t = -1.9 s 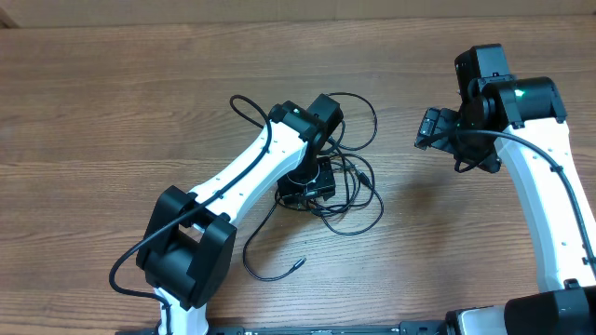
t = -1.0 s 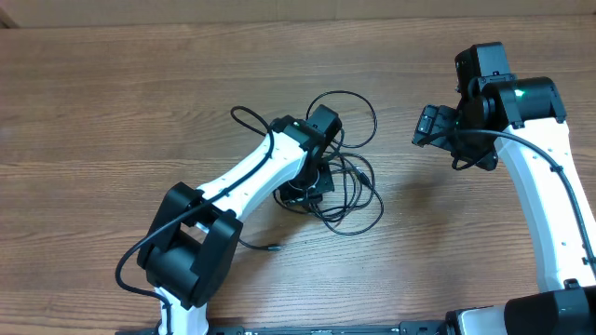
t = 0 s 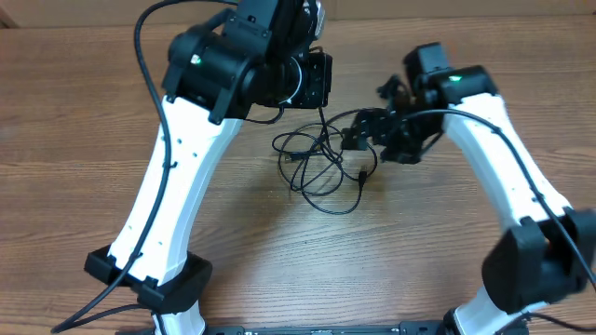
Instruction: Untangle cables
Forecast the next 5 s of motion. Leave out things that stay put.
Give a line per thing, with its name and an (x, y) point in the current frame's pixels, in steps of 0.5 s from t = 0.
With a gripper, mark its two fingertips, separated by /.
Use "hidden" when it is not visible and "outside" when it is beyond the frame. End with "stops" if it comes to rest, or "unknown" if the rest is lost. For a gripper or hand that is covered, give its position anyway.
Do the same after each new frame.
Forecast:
long black cable with silver plugs: (303, 140) (282, 145) (262, 150) (251, 146) (250, 141) (248, 147) (248, 147) (248, 147) (245, 143) (242, 140) (240, 126)
short coiled black USB cable: (330, 173) (335, 173) (341, 173) (350, 170) (353, 168) (353, 169) (353, 169) (353, 169) (353, 170) (353, 171) (342, 168)
robot's left gripper: (326, 90)/(326, 90) (301, 63)/(301, 63) (208, 35)/(211, 35) (98, 41)/(100, 40) (170, 65)/(173, 63) (245, 110)/(251, 107) (266, 172)/(282, 166) (286, 203)/(303, 194) (296, 182)/(307, 175) (296, 173)/(296, 173) (289, 98)/(290, 97)
robot's right gripper: (344, 149)/(378, 158) (312, 159)/(339, 162) (329, 166)/(340, 168) (357, 164)/(368, 167) (344, 164)/(357, 168) (327, 158)/(361, 168) (330, 146)/(365, 157) (341, 144)/(375, 158) (341, 146)/(375, 159) (342, 150)/(378, 162) (338, 150)/(373, 160)

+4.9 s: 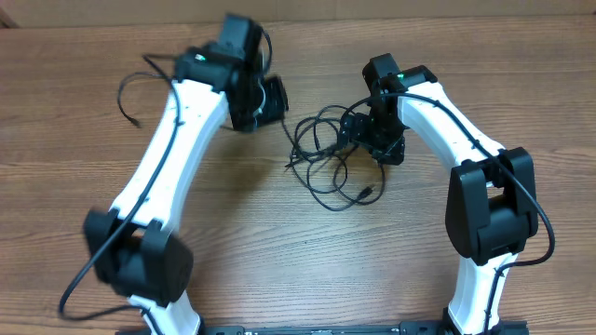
long black cable with silver plugs: (237, 128) (251, 116) (170, 116) (112, 142) (91, 162) (83, 186) (72, 212) (65, 228) stops
medium black USB cable: (328, 152) (321, 156) (319, 160) (321, 165) stops
robot's left gripper: (283, 114)/(284, 114) (273, 66)/(275, 66) (105, 29)/(106, 28) (16, 74)/(16, 74) outside (1, 132)/(17, 113) (111, 107)/(137, 89) (174, 150)/(203, 136) (176, 167)/(207, 152) (166, 167)/(196, 155) (153, 176)/(185, 161)
robot's right gripper: (341, 149)/(377, 161) (347, 155)/(361, 159) (361, 159)/(366, 160) (362, 159)/(367, 160) (363, 160)/(367, 161) (363, 161)/(368, 162) stops

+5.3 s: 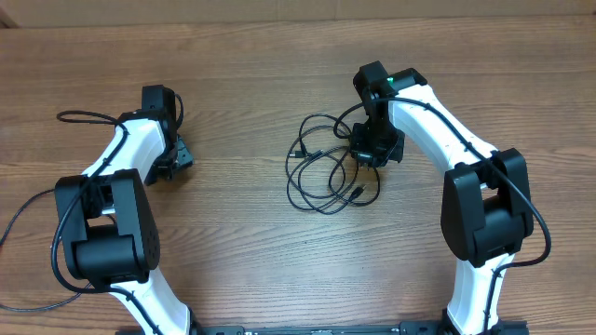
long black cable with silver plugs: (65, 228) (65, 228) (65, 228) (65, 228) (65, 228) (64, 231) (62, 235) (54, 239) stops
robot's left gripper: (157, 178)/(175, 169) (164, 180)/(168, 179) (142, 183)/(142, 183) (141, 159)/(159, 146) (144, 152)/(171, 139) (159, 172)/(172, 167) (132, 186)/(132, 186) (92, 182)/(102, 172) (179, 142)/(194, 137) (250, 124)/(285, 127) (294, 140)/(326, 149)
robot's right gripper: (366, 165)/(368, 165) (366, 165)/(368, 165) (366, 165)/(368, 166) (366, 165)/(368, 166) (367, 166)/(368, 166) (367, 166)/(368, 166) (368, 167)/(368, 167) (368, 167)/(368, 167) (368, 168)/(370, 169) (392, 160)/(421, 173) (437, 147)/(467, 166)

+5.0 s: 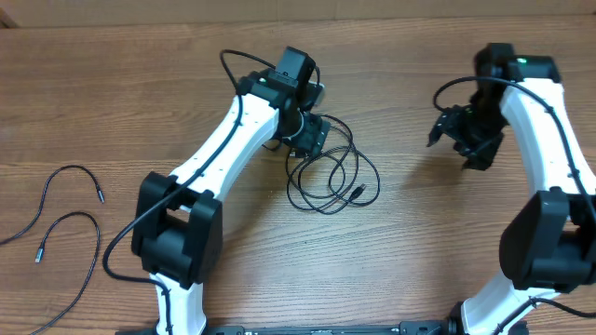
medium black USB cable: (321, 166) (322, 168) (320, 153) (300, 121) (249, 121) (275, 200) stops
short coiled black USB cable: (336, 172) (335, 173) (327, 164) (310, 146) (303, 150) stops
robot's left gripper: (290, 137)/(323, 147) (330, 180)/(349, 186) (323, 147)/(323, 147) (283, 24)/(284, 24) outside (139, 19)/(163, 18) (240, 98)/(271, 105) (251, 183)/(272, 186) (235, 185)/(261, 190) (246, 169)/(275, 180) (252, 189)/(272, 199)
robot's right gripper: (434, 147)/(463, 166) (443, 149)/(473, 168) (443, 149)/(473, 168) (423, 137)/(454, 157) (370, 128)/(402, 138) (375, 133)/(408, 144) (378, 137)/(412, 147) stops

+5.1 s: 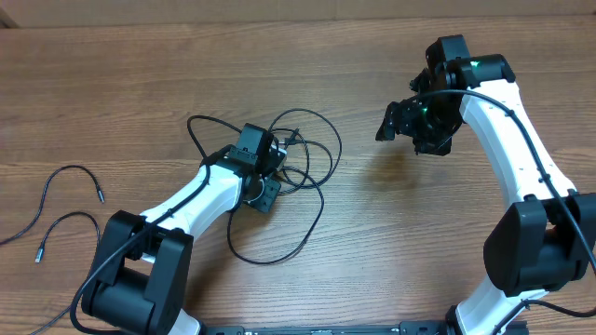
medium black USB cable: (277, 201) (278, 199) (281, 197) (277, 178) (239, 141) (186, 115) stops
robot's left gripper: (254, 191)/(270, 199) (255, 188)/(272, 196) (259, 194)/(265, 197) (262, 191)/(262, 191) (193, 101)/(198, 102) (82, 100)/(89, 98) (153, 90)/(170, 88) (220, 125)/(233, 126) (225, 129)/(240, 131) (223, 133)/(238, 136) (227, 145)/(227, 145)

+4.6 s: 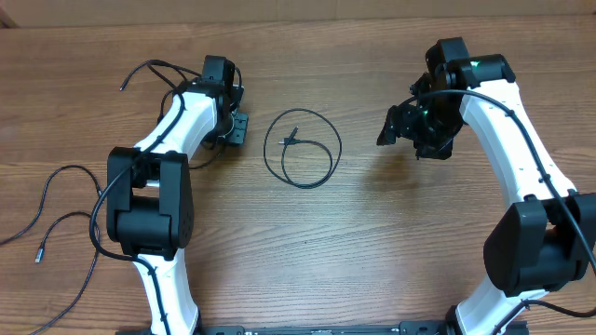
medium black USB cable: (186, 115) (184, 120) (116, 132) (81, 152) (90, 170) stops
short coiled black USB cable: (303, 150) (303, 150) (303, 150) (303, 150) (303, 150) (303, 150) (303, 150) (303, 150) (303, 150) (298, 148) (251, 156)
robot's left gripper: (223, 136)/(237, 139) (221, 145)/(222, 145) (119, 139)/(120, 139) (56, 162)/(61, 160) (79, 145)/(105, 132) (192, 96)/(233, 95) (293, 117)/(325, 130) (277, 141)/(306, 154) (281, 152)/(301, 158) (272, 136)/(272, 136) (105, 73)/(108, 73)
robot's right gripper: (382, 144)/(416, 154) (382, 144)/(416, 154) (382, 144)/(416, 154) (382, 145)/(416, 155) (382, 145)/(416, 155) (382, 146)/(417, 157) (424, 144)/(464, 169) (430, 144)/(471, 169) stops

